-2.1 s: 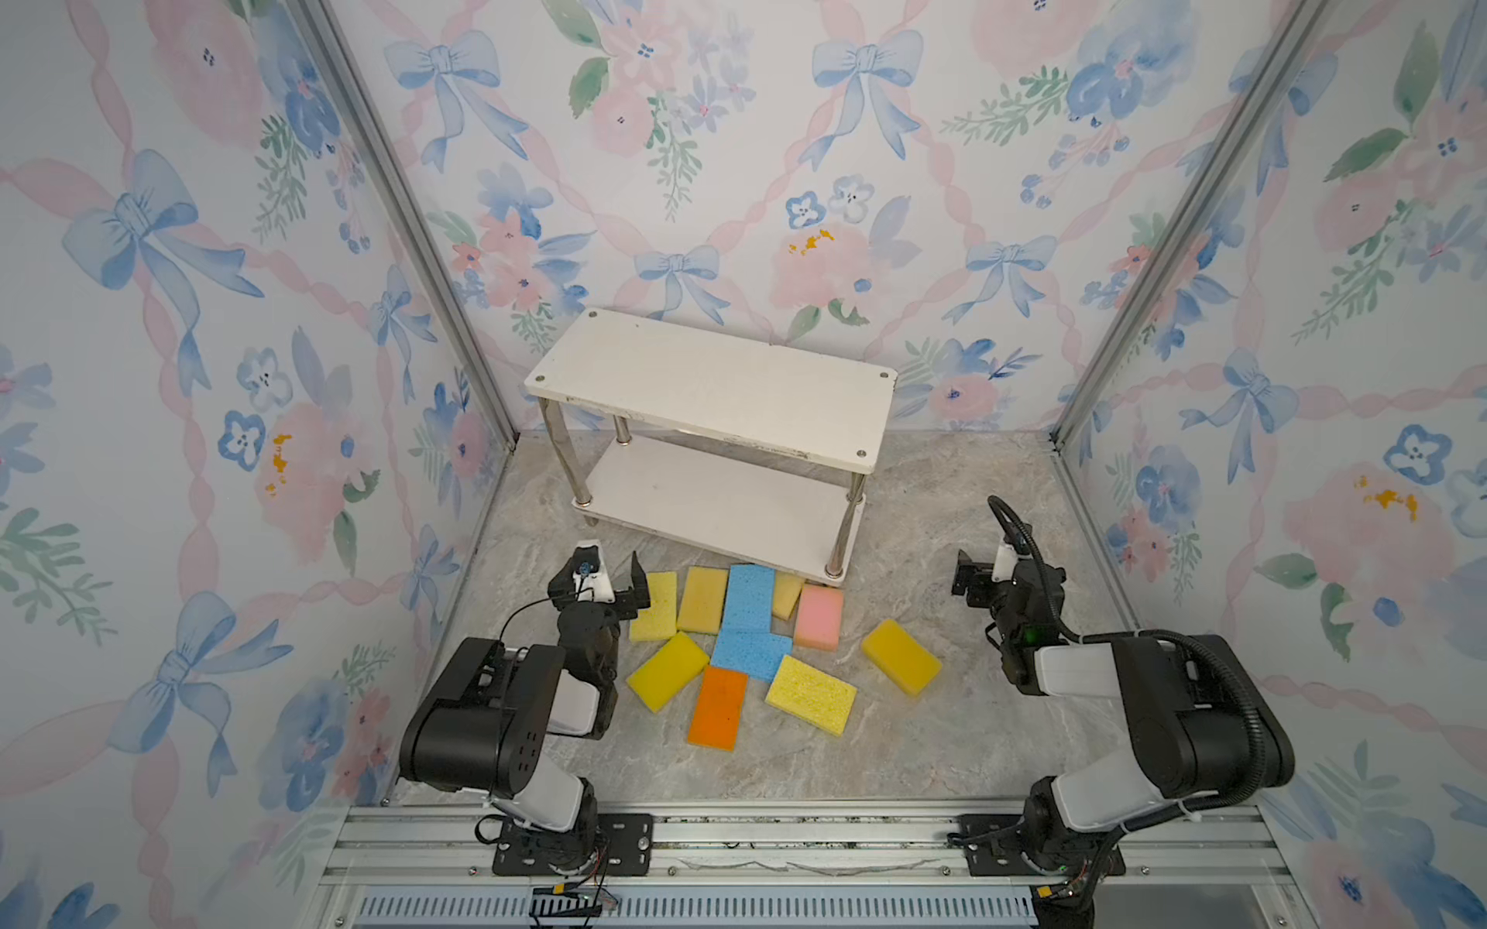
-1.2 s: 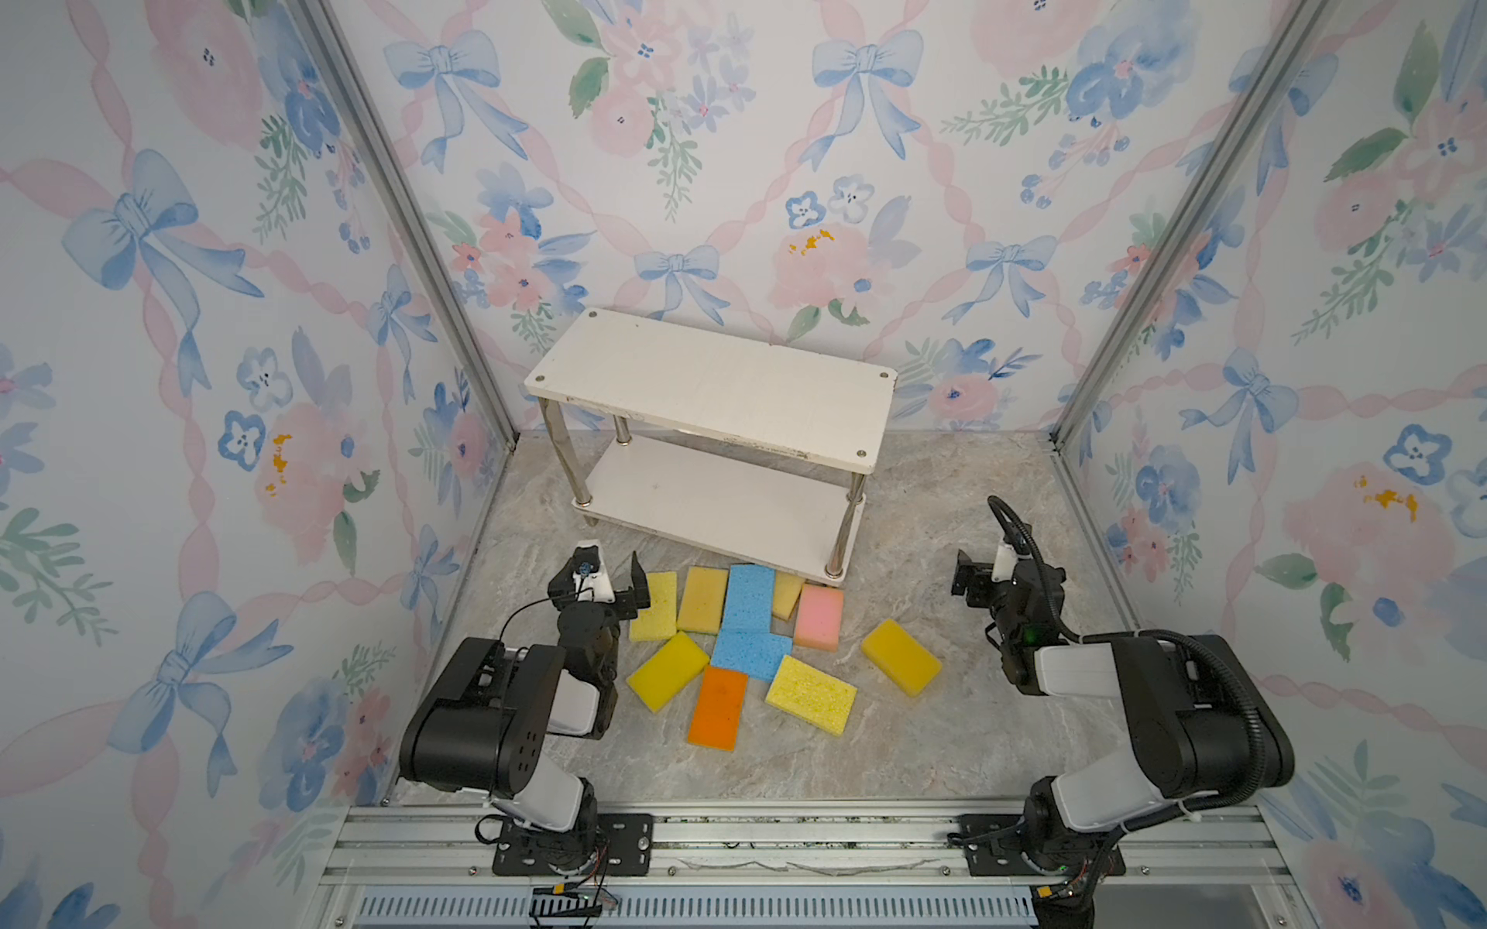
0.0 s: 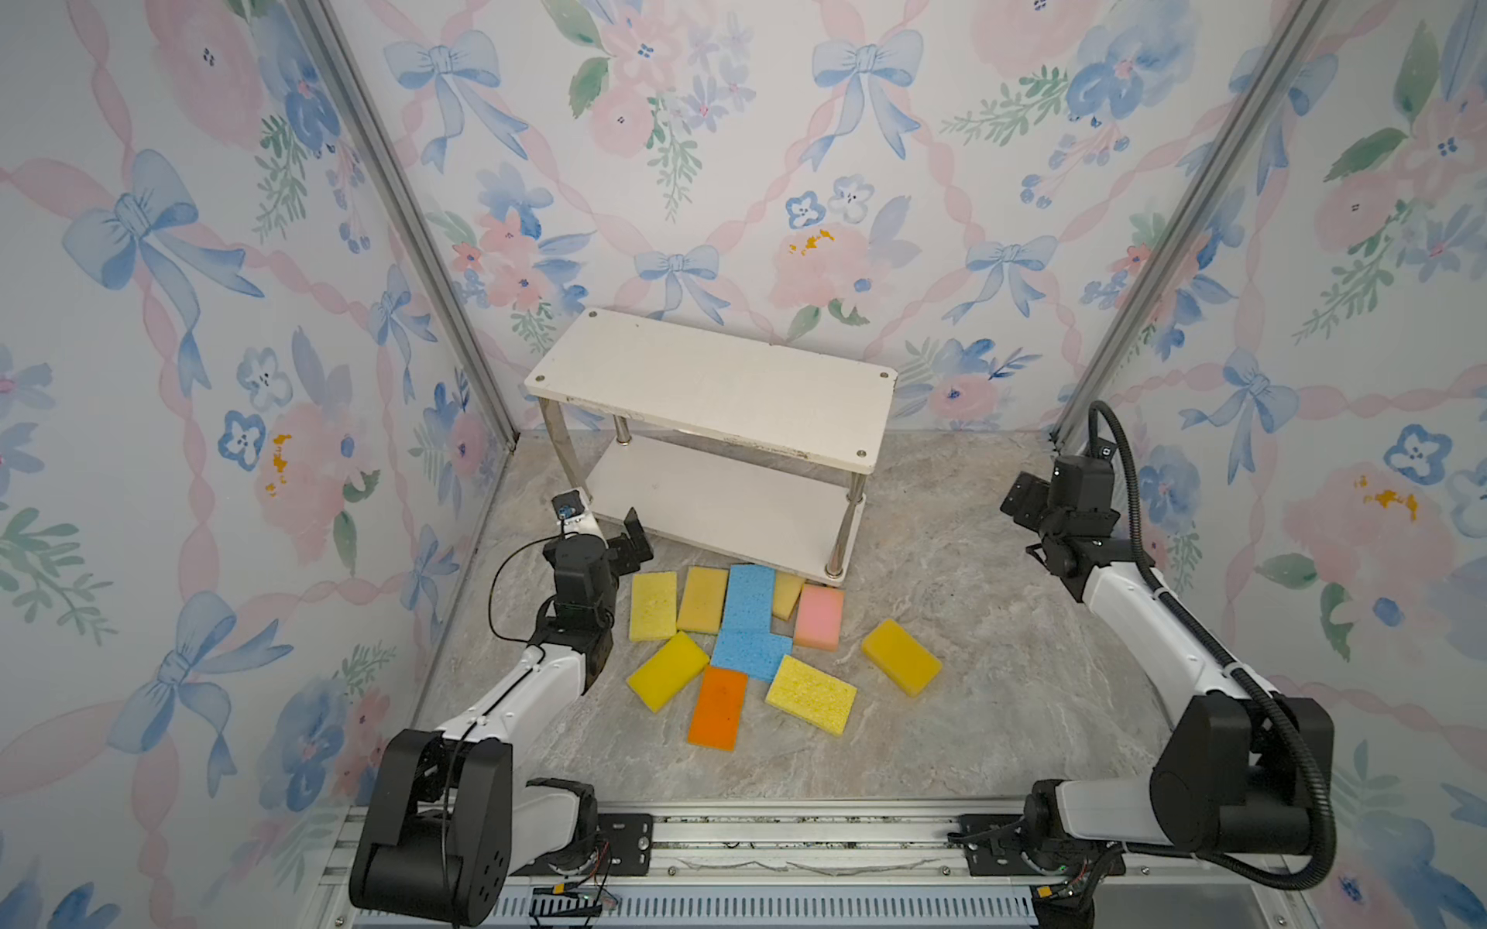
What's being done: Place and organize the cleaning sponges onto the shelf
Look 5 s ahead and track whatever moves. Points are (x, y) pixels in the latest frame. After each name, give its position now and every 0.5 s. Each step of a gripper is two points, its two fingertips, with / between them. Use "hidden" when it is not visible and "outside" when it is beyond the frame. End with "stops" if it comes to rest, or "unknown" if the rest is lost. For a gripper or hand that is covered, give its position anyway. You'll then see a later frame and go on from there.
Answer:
white two-tier shelf: (713, 439) (713, 439) (713, 439) (713, 439) (722, 437) (748, 434) (786, 432) stops
robot's left gripper: (576, 522)/(632, 508) (627, 547)/(677, 531) (660, 552)/(711, 541) (662, 556)/(713, 544) (658, 562)/(707, 548) (652, 561)/(703, 547) (647, 558)/(698, 544) (653, 560)/(703, 546) (685, 590)/(732, 580) (695, 608)/(739, 599) (695, 612)/(740, 601)
robot's right gripper: (1024, 487)/(1083, 512) (995, 475)/(1047, 510) (887, 475)/(942, 488) (831, 532)/(888, 524) (838, 503)/(897, 501) (896, 476)/(954, 485) (939, 460)/(991, 476) (926, 492)/(975, 507) (904, 630)/(952, 648) (885, 640)/(930, 656) (887, 617)/(932, 630)

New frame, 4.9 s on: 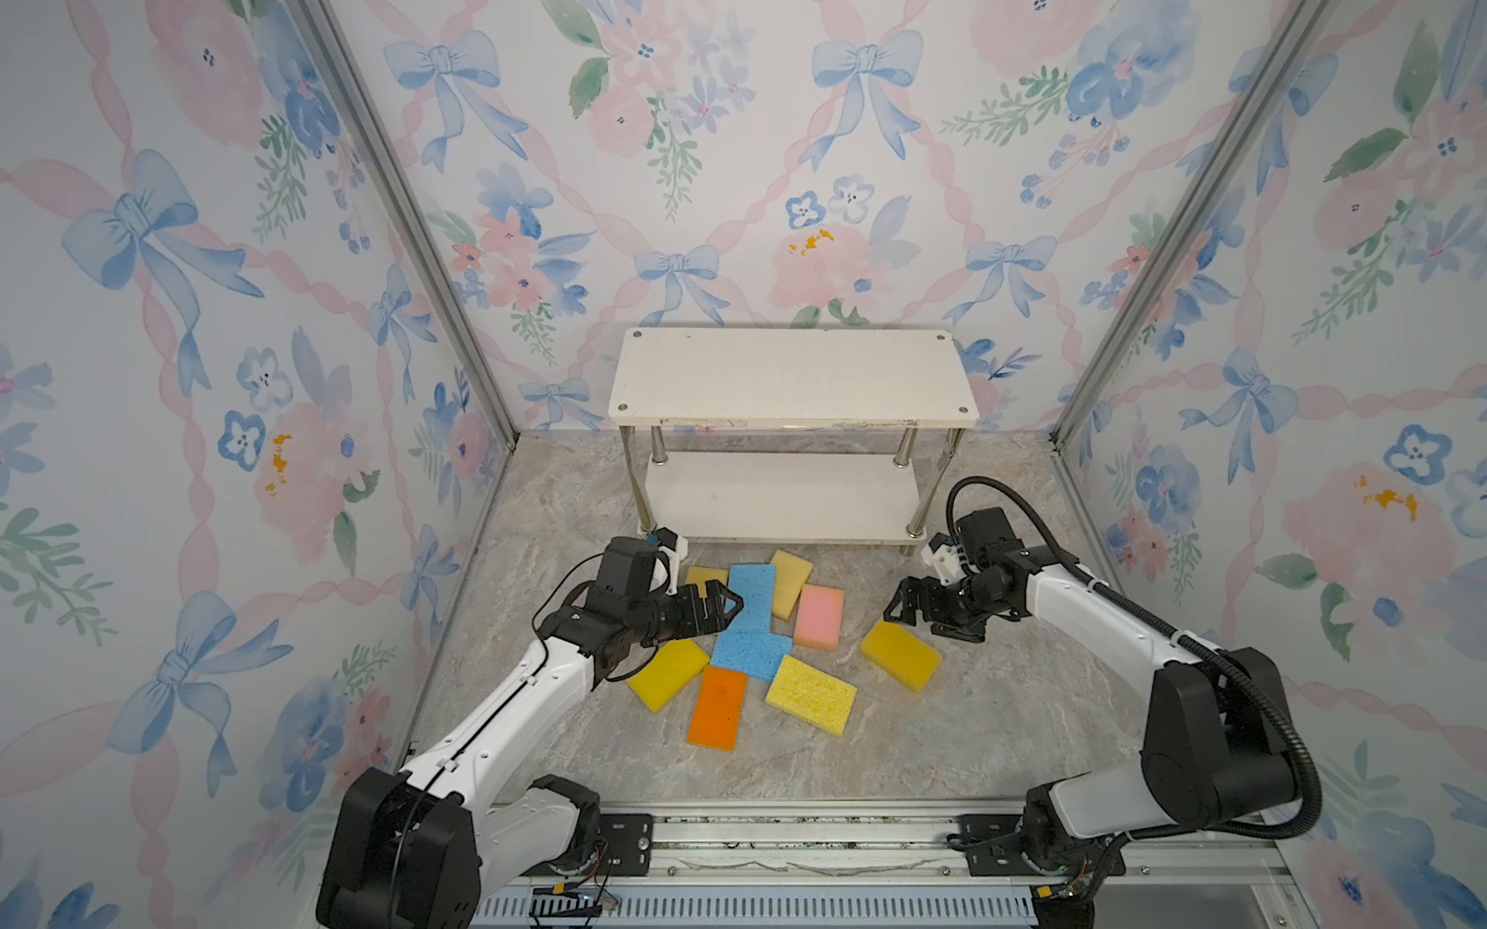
golden yellow sponge: (901, 657) (901, 657) (889, 666) (878, 663) (876, 641) (831, 584) (785, 566) (761, 555) (752, 550) stops
robot's left gripper: (694, 610)/(739, 600) (695, 613)/(740, 601) (696, 612)/(740, 600) (704, 607)/(747, 595) (711, 593)/(753, 580) (744, 579)/(778, 565) (763, 564)/(781, 552) (755, 555)/(758, 552) (741, 552)/(743, 548) stops
robot's right gripper: (885, 618)/(930, 631) (880, 627)/(923, 642) (865, 657)/(908, 670) (866, 659)/(893, 664) (879, 645)/(892, 648) (845, 583)/(856, 588) (780, 565)/(790, 570) (778, 555)/(802, 568) (775, 555)/(797, 573) (768, 561)/(787, 578) (765, 562)/(776, 572)

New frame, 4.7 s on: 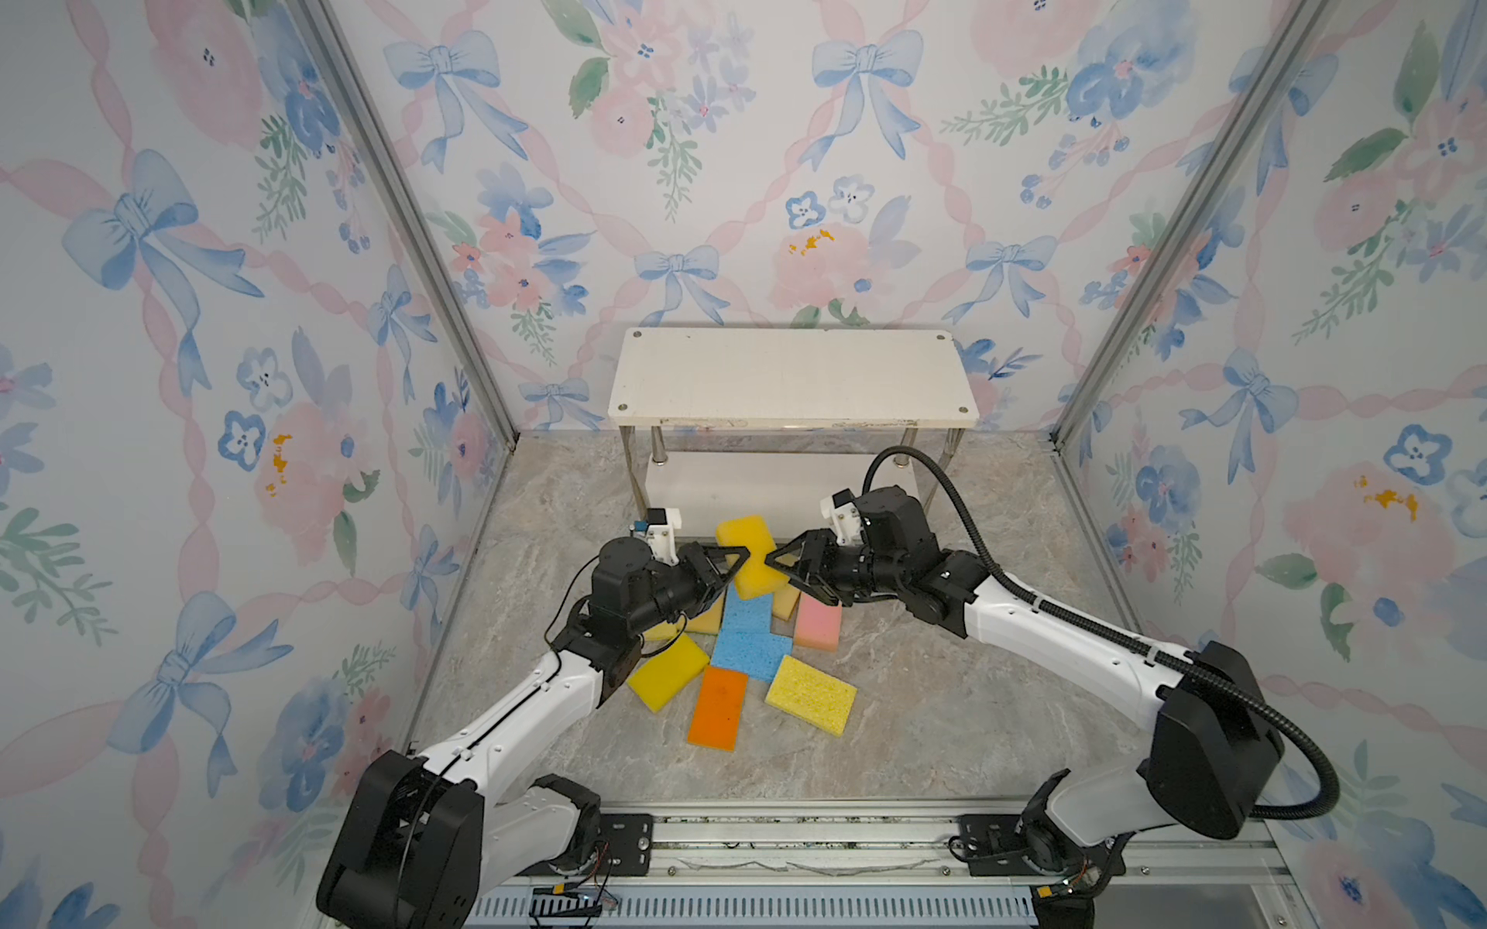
golden yellow sponge: (750, 557) (746, 552) (741, 546) (719, 524) (684, 498) (674, 504) stops
robot's left gripper: (745, 557)/(747, 553) (743, 555)/(746, 551) (709, 570)/(736, 540) (631, 625)/(668, 589) (632, 645)/(673, 612) (627, 658)/(672, 627) stops
robot's right gripper: (766, 561)/(782, 576) (768, 564)/(773, 569) (773, 559)/(777, 563) (726, 528)/(730, 531) (694, 506)/(698, 510) (685, 524)/(690, 529) (683, 512)/(687, 516) (682, 508)/(691, 516) (682, 504)/(698, 518) (686, 508)/(701, 522) (699, 517)/(716, 530)

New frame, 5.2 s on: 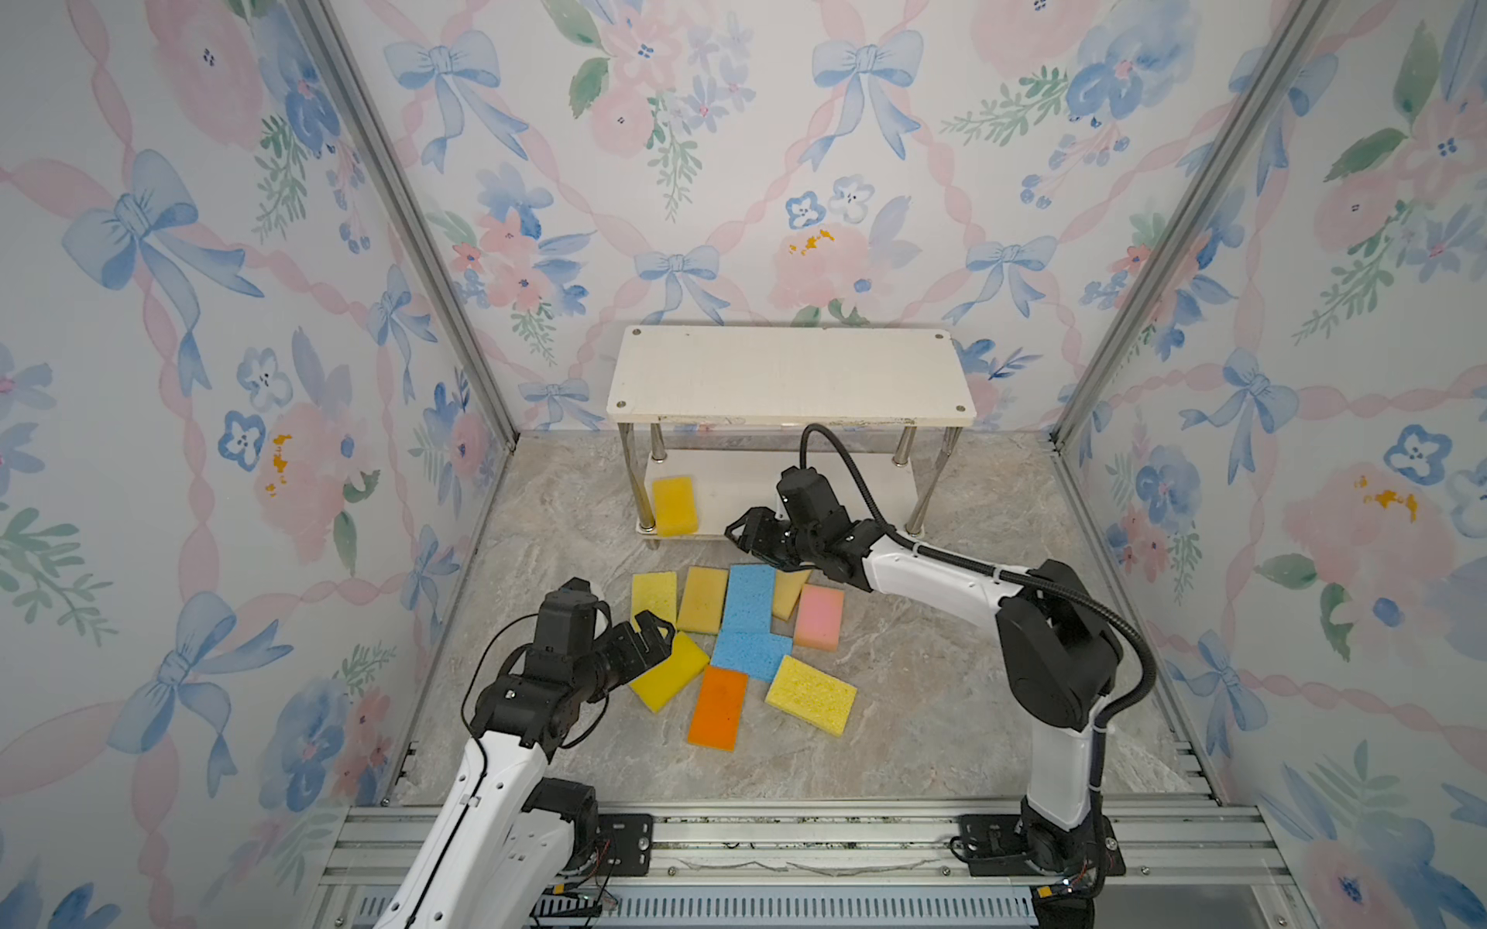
pink sponge: (818, 615) (818, 615) (818, 615) (816, 614) (825, 603) (790, 586) (767, 581) (759, 580) stops
robot's left gripper: (625, 656)/(670, 626) (685, 651)/(728, 628) (702, 641)/(742, 619) (705, 643)/(745, 620) (719, 624)/(756, 602) (759, 581)/(782, 559) (765, 575)/(771, 569) (752, 571)/(754, 569) stops
robot's right gripper: (726, 530)/(746, 541) (825, 613)/(851, 623) (829, 629)/(852, 638) (824, 632)/(839, 638) (839, 621)/(843, 623) (808, 585)/(811, 586) (788, 597)/(800, 600) (779, 600)/(799, 613) (767, 598)/(786, 610) (769, 598)/(787, 610) (769, 599)/(776, 603)

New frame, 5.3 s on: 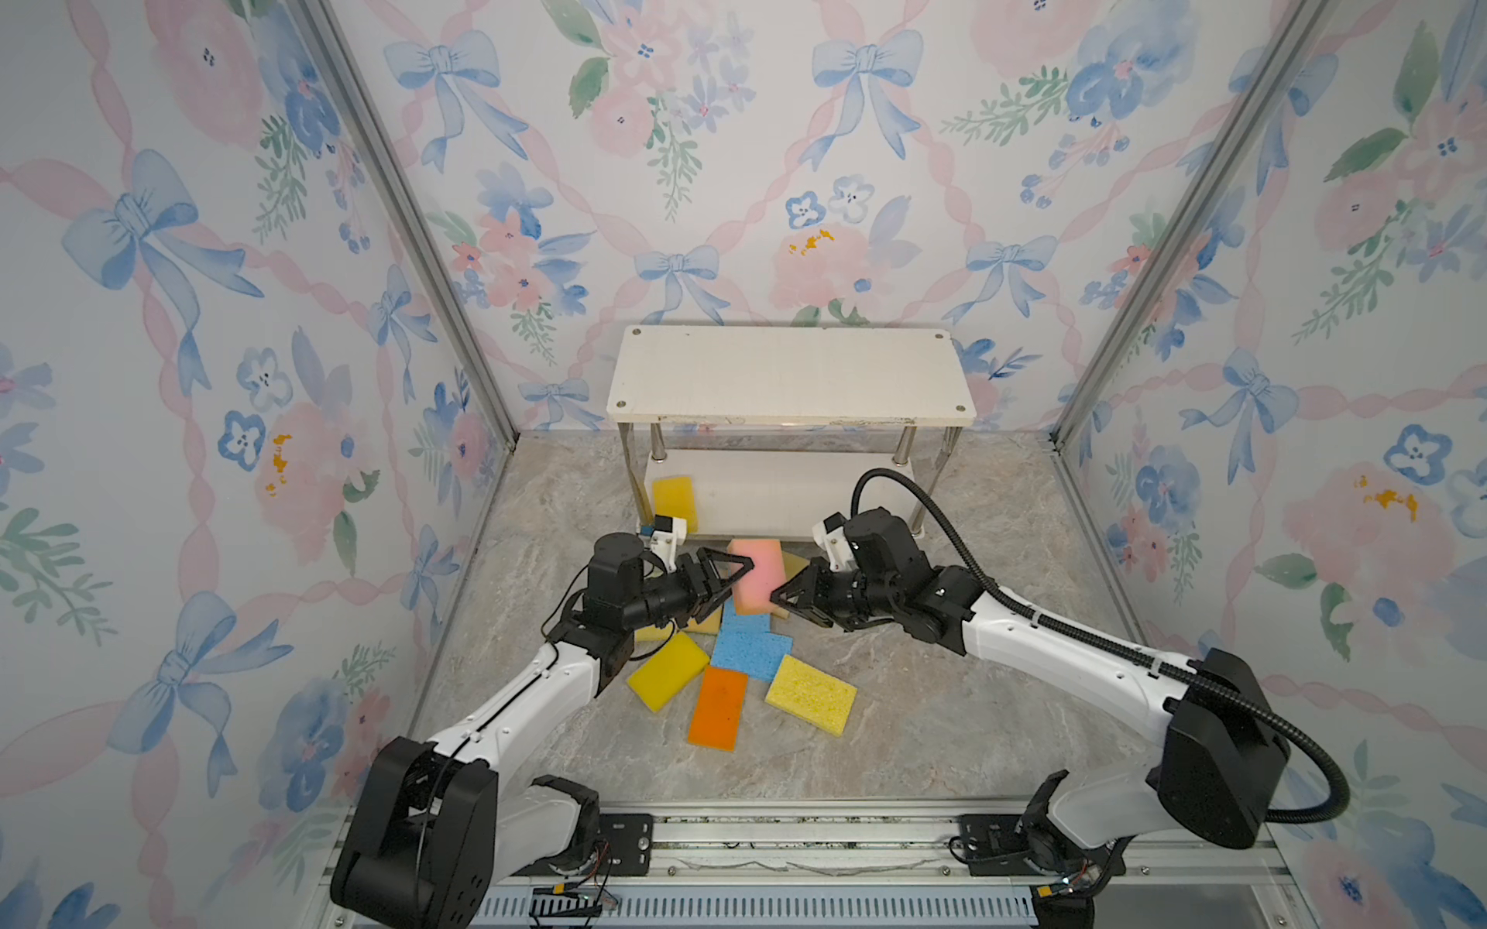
pink sponge: (757, 576) (748, 544) (728, 511) stops
robot's left gripper: (737, 583)/(750, 564) (641, 625)/(685, 596) (629, 658)/(677, 633) (627, 659)/(677, 636) (624, 658)/(674, 634) (624, 658)/(674, 634) (624, 658)/(674, 634) (643, 638)/(686, 613) (674, 636)/(714, 613) (680, 641)/(720, 619) (678, 649)/(718, 626)
robot's right gripper: (771, 598)/(776, 601) (753, 557)/(757, 559) (739, 530)/(743, 533) (728, 516)/(733, 519) (723, 512)/(742, 520) (719, 514)/(741, 524) (725, 521)/(747, 533) (762, 535)/(788, 547) (804, 632)/(834, 638) (811, 688)/(835, 673) (805, 690)/(825, 673)

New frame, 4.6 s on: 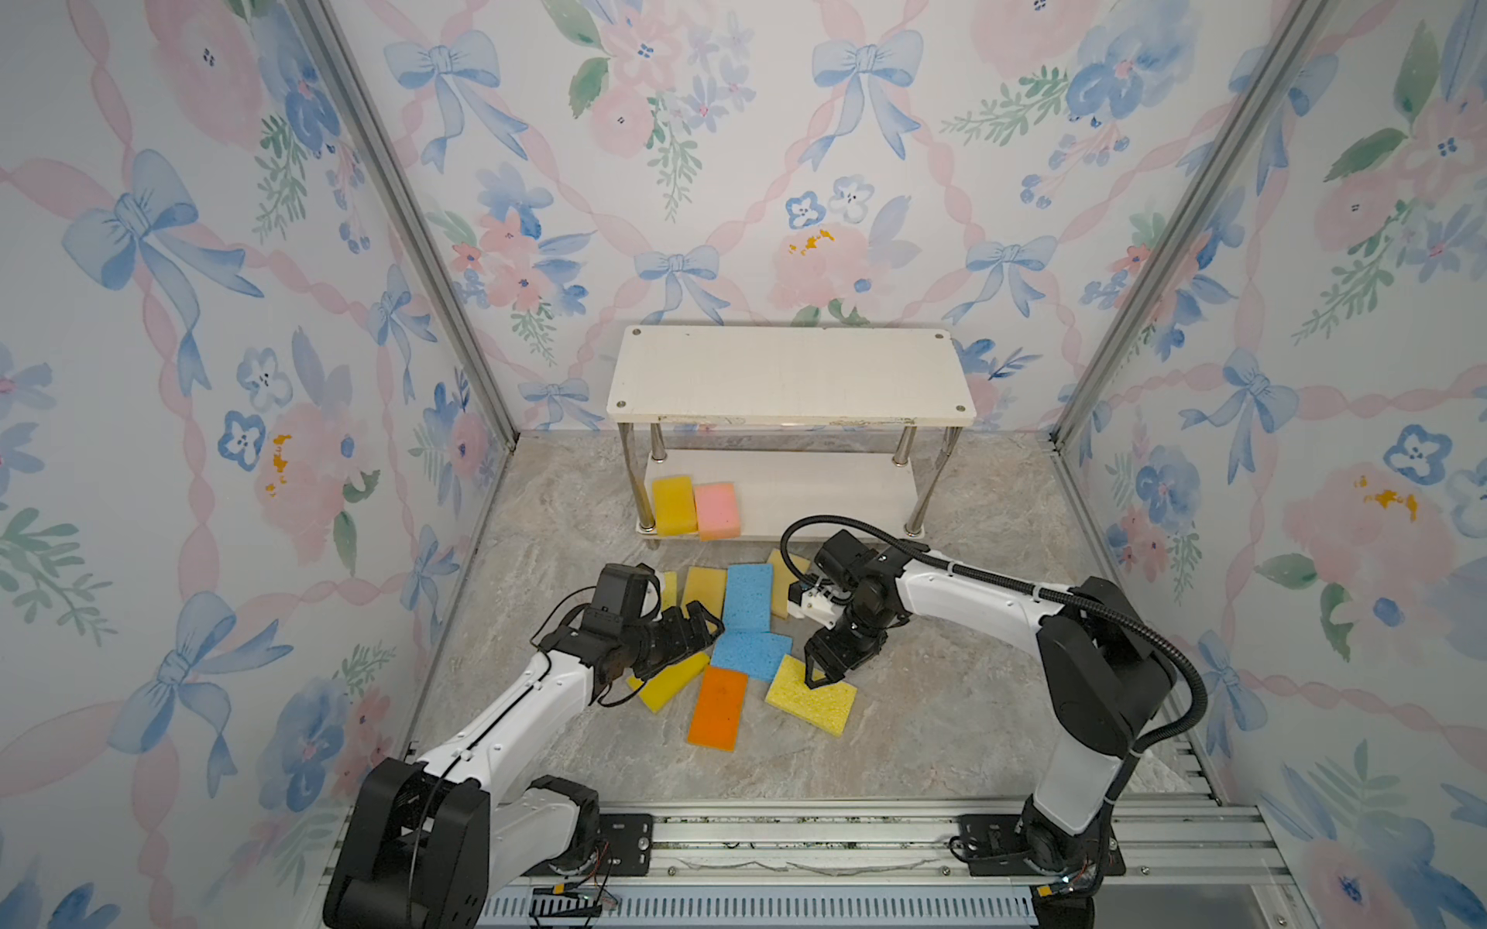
light yellow porous sponge: (811, 694) (811, 694) (809, 689) (795, 641) (768, 591) (760, 583) (760, 581) (760, 581) (760, 581) (763, 572) (780, 532)
robot's left gripper: (680, 646)/(720, 623) (678, 650)/(718, 627) (679, 650)/(719, 627) (696, 619)/(734, 598) (735, 589)/(758, 573) (750, 579)/(751, 578) (751, 578)/(751, 578) (751, 576)/(751, 576) (751, 576)/(751, 576) (740, 580)/(749, 568) (667, 615)/(705, 589)
robot's right gripper: (809, 686)/(832, 671) (805, 691)/(824, 675) (814, 684)/(817, 681) (815, 644)/(816, 644) (774, 579)/(775, 579) (761, 578)/(776, 590) (765, 604)/(782, 617) (770, 608)/(788, 622) (768, 611)/(781, 621) (778, 617)/(781, 619) (801, 558)/(805, 560)

